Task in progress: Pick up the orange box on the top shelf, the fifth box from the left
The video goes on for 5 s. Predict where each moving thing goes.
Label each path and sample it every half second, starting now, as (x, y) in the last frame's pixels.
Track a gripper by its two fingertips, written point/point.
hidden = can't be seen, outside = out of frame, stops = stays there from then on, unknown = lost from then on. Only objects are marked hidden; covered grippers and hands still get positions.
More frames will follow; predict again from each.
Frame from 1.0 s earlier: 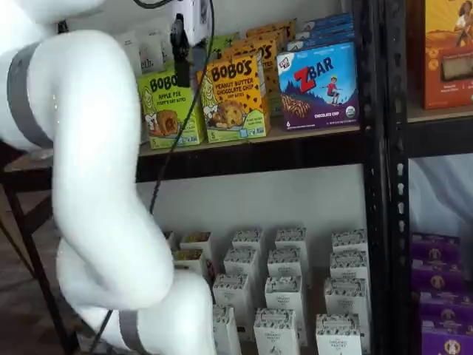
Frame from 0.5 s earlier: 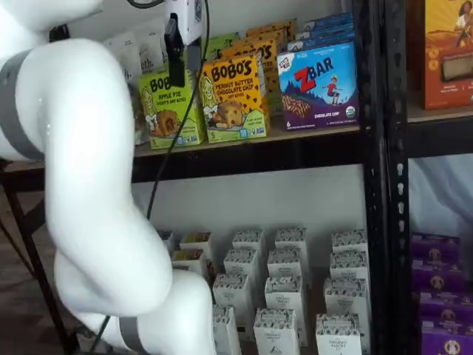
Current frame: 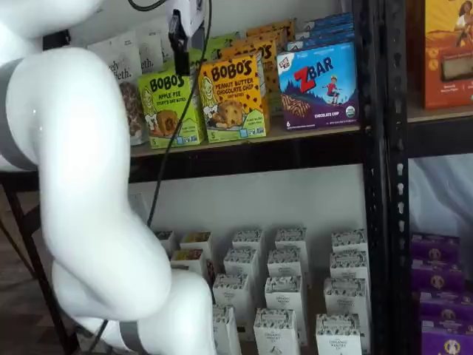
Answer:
gripper: (185, 72)/(199, 48) (200, 60)/(212, 36) (220, 61)/(230, 40) (229, 71)/(238, 51) (234, 77)/(242, 58) (239, 79)/(247, 63) (240, 80)/(248, 64) (241, 83)/(249, 66) (243, 81)/(249, 69) stops

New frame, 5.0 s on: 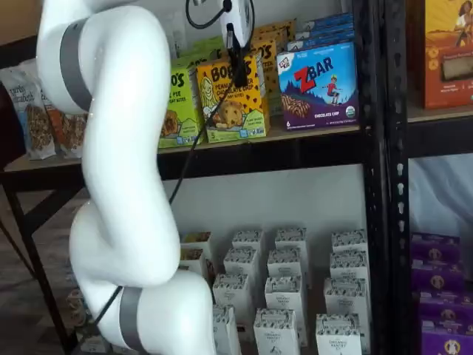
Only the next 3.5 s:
orange Bobo's peanut butter chocolate chip box: (235, 98) (235, 98) (234, 98) (231, 98) (229, 95) (220, 97) (212, 99) (205, 100)
gripper: (243, 81)/(248, 70) (243, 80)/(247, 72) (244, 80)/(247, 75) (242, 80)/(244, 76) (240, 76)/(242, 71) (232, 72)/(235, 67) (220, 74)/(224, 70) (212, 81)/(216, 76)

